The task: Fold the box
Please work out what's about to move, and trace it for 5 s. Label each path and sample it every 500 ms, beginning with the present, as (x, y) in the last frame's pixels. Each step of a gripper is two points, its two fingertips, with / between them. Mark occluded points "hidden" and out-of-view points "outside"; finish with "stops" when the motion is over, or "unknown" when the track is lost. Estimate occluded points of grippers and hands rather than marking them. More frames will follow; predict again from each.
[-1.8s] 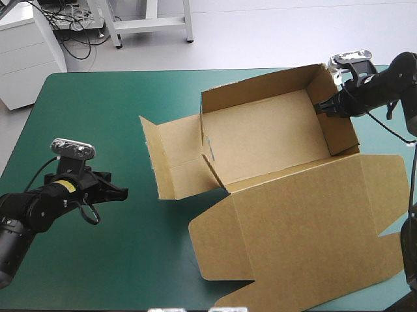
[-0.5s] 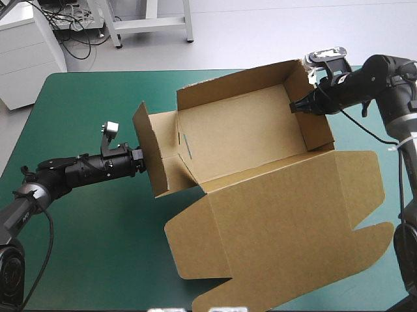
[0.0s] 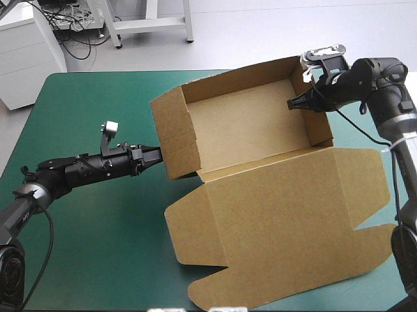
brown cardboard box: (266, 181) (266, 180) (259, 178) (252, 175) (242, 173) (242, 177) (247, 181) (242, 198) (239, 210) (238, 213) (237, 214)
left gripper: (166, 155)/(165, 151) (177, 150)/(176, 146) (181, 135)/(179, 130) (184, 119)/(182, 115) (182, 107)/(179, 102) (172, 114)/(166, 113) (176, 120)/(169, 119) (180, 135)/(173, 135) (182, 149)/(176, 148) (183, 150)/(178, 149) (189, 165)/(162, 159)
right gripper: (307, 104)/(312, 103) (301, 104)/(306, 103) (297, 103)/(302, 102) (293, 102)/(298, 101) (287, 101)/(292, 101) (285, 103)/(290, 103) (288, 107)/(294, 106) (285, 125)/(290, 125) (281, 140)/(286, 139) (280, 145)/(285, 144) (262, 153)/(291, 147)

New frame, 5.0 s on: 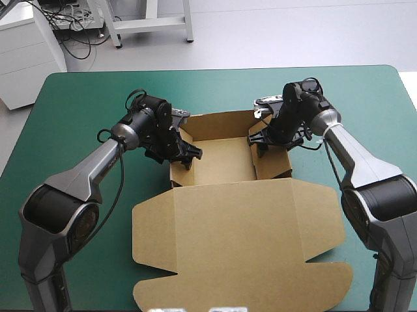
brown cardboard box: (237, 214) (237, 214) (237, 214) (237, 214) (237, 214) (237, 214) (262, 208) (301, 198) (340, 187) (365, 189) (372, 194)
left gripper: (189, 166)/(161, 160) (192, 145)/(161, 139) (164, 125)/(139, 119) (125, 144)/(105, 138) (101, 234)/(86, 228) (93, 263)/(74, 258) (92, 267)/(71, 262) (92, 265)/(71, 261) (93, 264)/(72, 260) (94, 260)/(73, 257) (94, 258)/(73, 255)
right gripper: (261, 153)/(291, 147) (263, 146)/(296, 139) (276, 133)/(306, 127) (279, 131)/(309, 124) (270, 139)/(300, 131) (274, 147)/(288, 144) (306, 144)/(312, 144) (353, 135)/(359, 135) (399, 126)/(405, 127) outside outside

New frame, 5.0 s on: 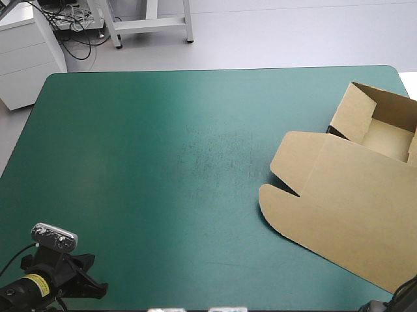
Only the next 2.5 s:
right gripper: outside outside (377, 108)/(404, 110) (338, 138)/(366, 137) (325, 198)/(352, 195) (339, 231)/(367, 227)

